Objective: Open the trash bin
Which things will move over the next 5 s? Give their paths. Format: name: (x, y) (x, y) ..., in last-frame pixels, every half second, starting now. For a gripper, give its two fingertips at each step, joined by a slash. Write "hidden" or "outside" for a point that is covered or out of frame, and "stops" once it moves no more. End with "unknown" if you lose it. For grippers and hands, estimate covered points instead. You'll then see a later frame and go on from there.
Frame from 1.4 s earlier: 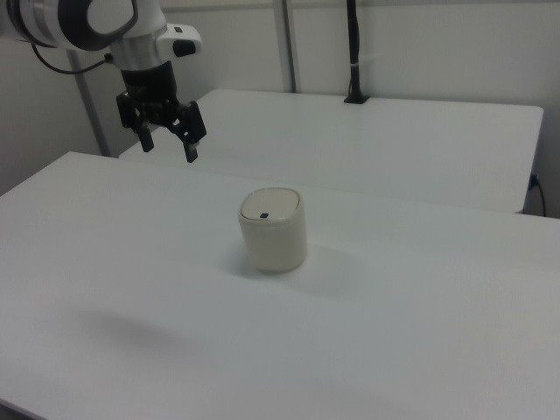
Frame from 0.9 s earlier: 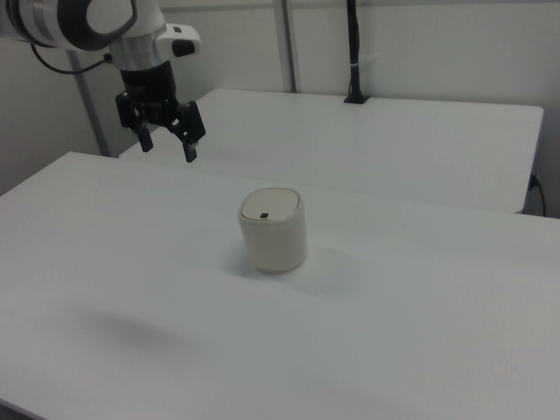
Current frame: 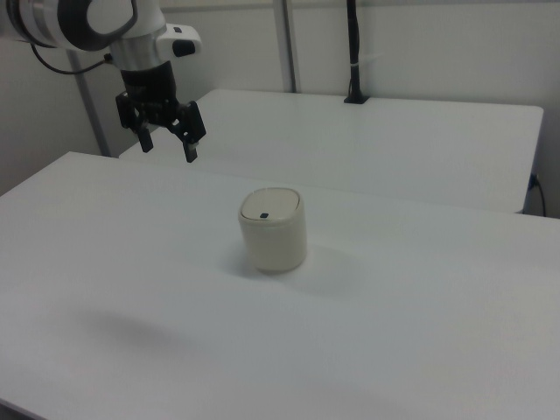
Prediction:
cream trash bin lid: (270, 204) (270, 204) (270, 204) (270, 204) (270, 204) (271, 204) (271, 203) (271, 202) (271, 197) (271, 186) (271, 174)
gripper: (192, 159)/(152, 151) (198, 162)/(160, 156) (189, 164)/(187, 164) (221, 158)/(220, 158) (247, 178)/(247, 178) (261, 199)/(260, 199) (270, 212)/(270, 212) (272, 213)/(272, 213) (262, 199)/(261, 199) (221, 175)/(209, 168) (185, 173)/(155, 160)

